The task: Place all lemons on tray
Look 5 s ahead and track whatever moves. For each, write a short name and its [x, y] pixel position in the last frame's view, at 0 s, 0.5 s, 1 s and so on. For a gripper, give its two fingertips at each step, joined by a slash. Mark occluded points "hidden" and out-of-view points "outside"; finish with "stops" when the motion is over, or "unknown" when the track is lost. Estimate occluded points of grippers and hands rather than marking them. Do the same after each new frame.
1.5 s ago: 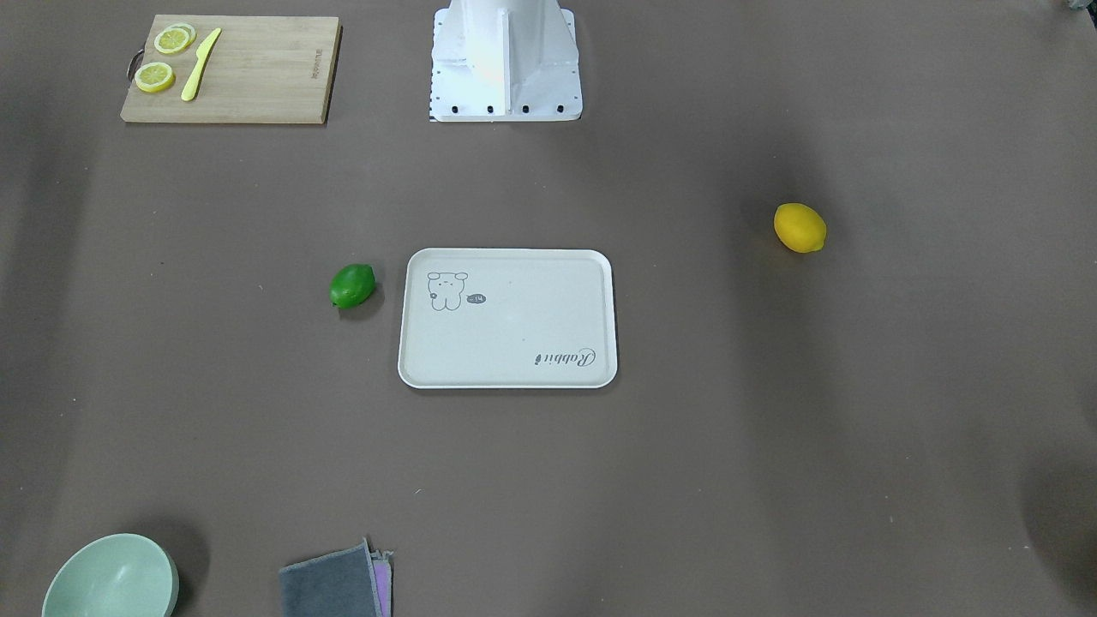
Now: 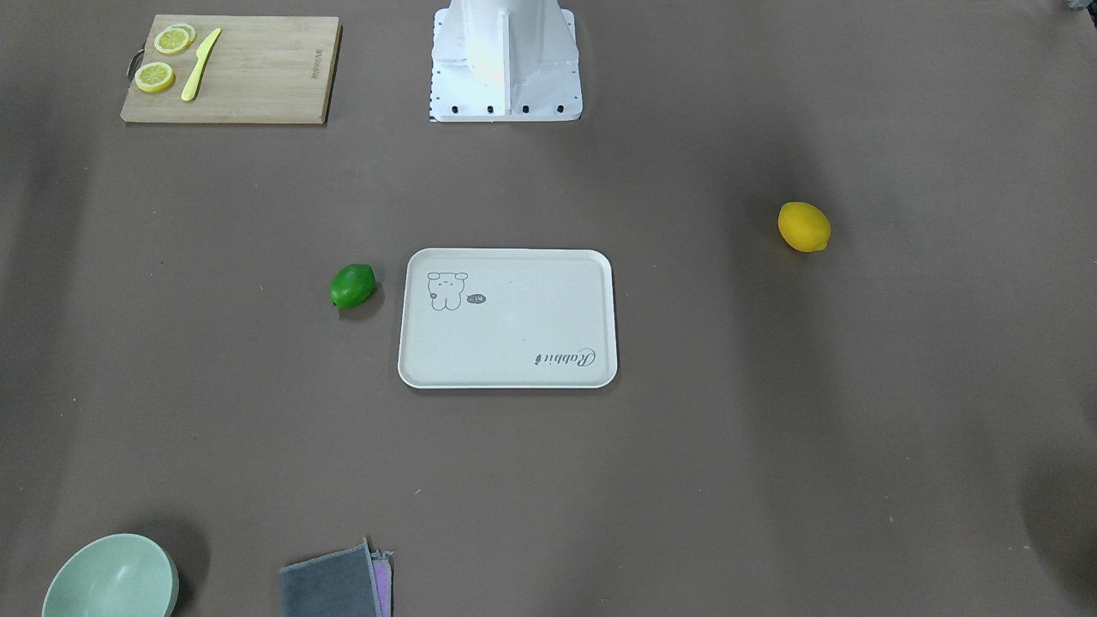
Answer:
robot's left gripper: outside outside outside outside outside outside outside outside/[1051, 295] [1039, 285]/[987, 288] [1021, 284]/[969, 287] [1009, 287]/[957, 289]
robot's right gripper: outside outside outside outside outside outside [103, 274]/[31, 287] [260, 280]/[196, 281] [328, 270]/[271, 261] [365, 275]/[310, 262] [373, 293]/[320, 277]

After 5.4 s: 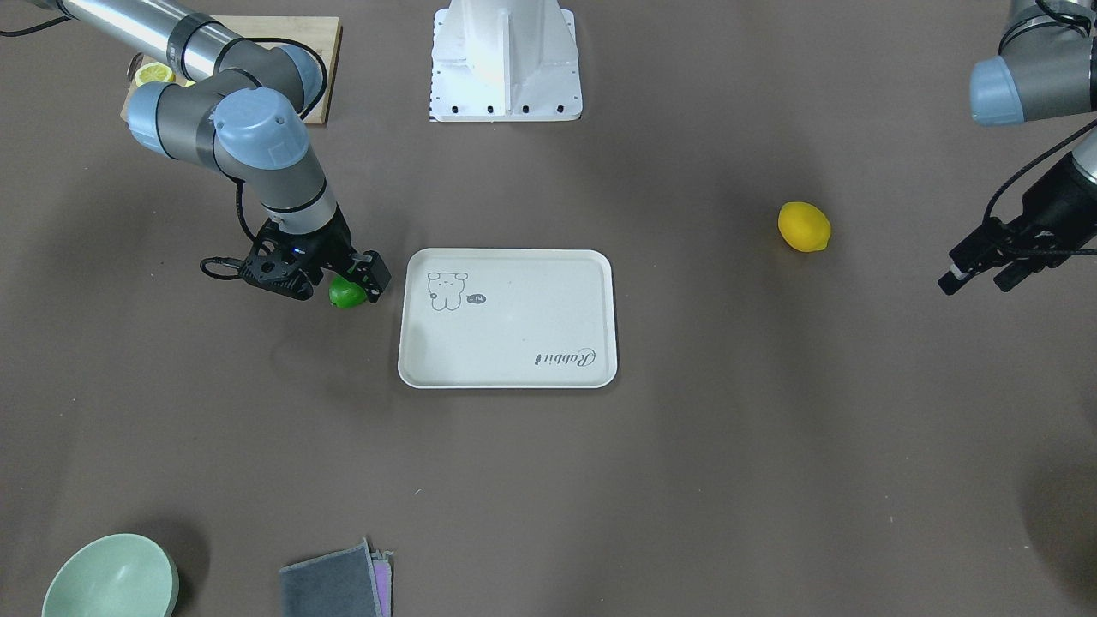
green lime: [353, 286] [350, 291] [345, 300] [339, 310] [338, 316] [342, 318] [343, 318] [344, 316] [344, 314] [354, 309] [367, 303]
yellow lemon: [804, 226] [804, 226] [804, 226] [804, 226] [804, 226] [804, 226] [804, 226] [804, 226] [804, 226] [765, 237] [707, 254]
robot's left gripper: [999, 288]/[947, 290] [989, 289]/[937, 290] [941, 289]/[891, 294] [894, 281]/[845, 293] [889, 239]/[844, 256] [853, 226]/[814, 246] [834, 219]/[796, 240] [826, 218]/[788, 238] [811, 220]/[784, 234] [810, 222]/[780, 232] [718, 251]/[683, 254]
robot's right gripper: [376, 301]/[323, 284] [373, 303]/[333, 290] [350, 321]/[318, 310] [347, 328]/[313, 317] [360, 329]/[325, 319] [362, 332]/[327, 322] [362, 332]/[327, 322] [361, 332]/[326, 322] [362, 331]/[327, 321] [372, 319]/[336, 311] [392, 315]/[355, 312]

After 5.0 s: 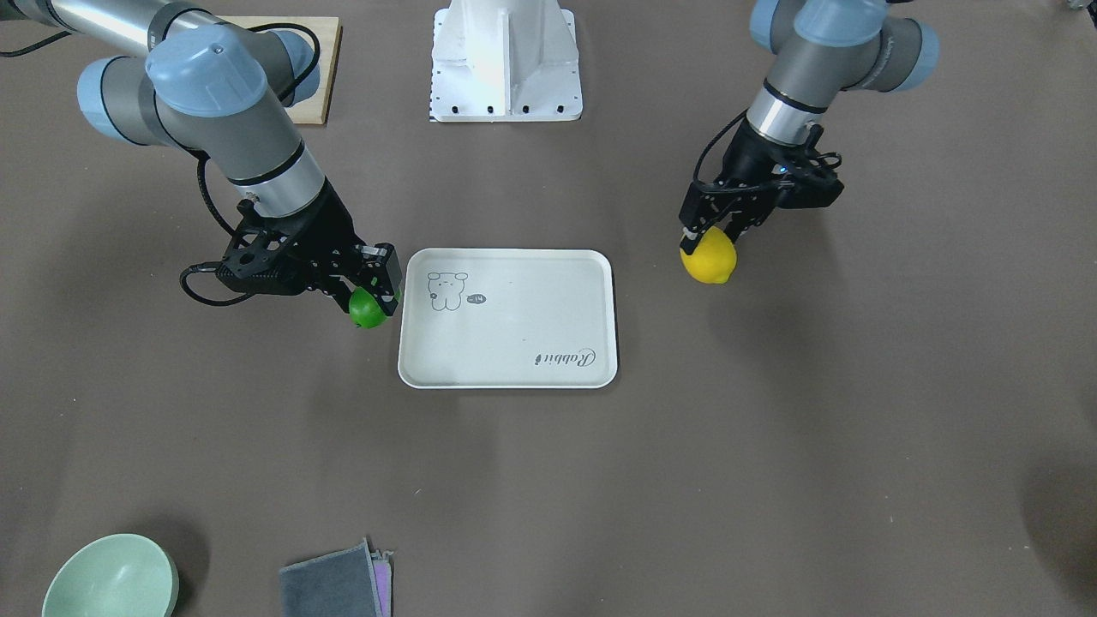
green lime: [367, 303] [394, 303] [422, 303] [442, 305] stops
yellow lemon: [708, 254] [659, 273] [610, 292] [582, 304] [572, 306] [562, 304] stops
robot's left gripper: [719, 251]/[685, 253] [634, 292]/[597, 292] [609, 300]/[570, 300] [599, 298]/[561, 298] [590, 303]/[553, 304] [582, 299]/[543, 300] [603, 299]/[545, 297] [681, 307]/[613, 299] [824, 328]/[751, 318] [936, 319]/[865, 310] [1095, 277]/[1021, 268]
robot's right gripper: [392, 315]/[355, 312] [424, 321]/[388, 322] [446, 316]/[412, 318] [464, 314]/[430, 315] [482, 310]/[428, 314] [483, 319]/[423, 324] [462, 331]/[400, 334] [390, 341]/[325, 351] [264, 351]/[196, 371] [108, 350]/[39, 372] outside

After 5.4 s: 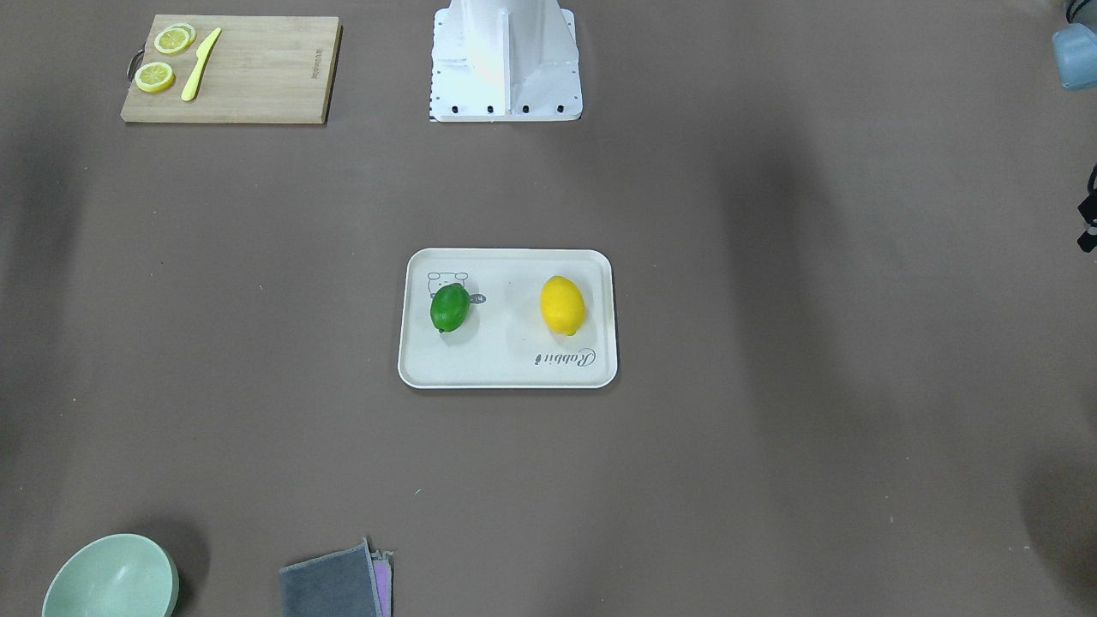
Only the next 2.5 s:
robot's left gripper: outside/[1087, 250] outside outside stops

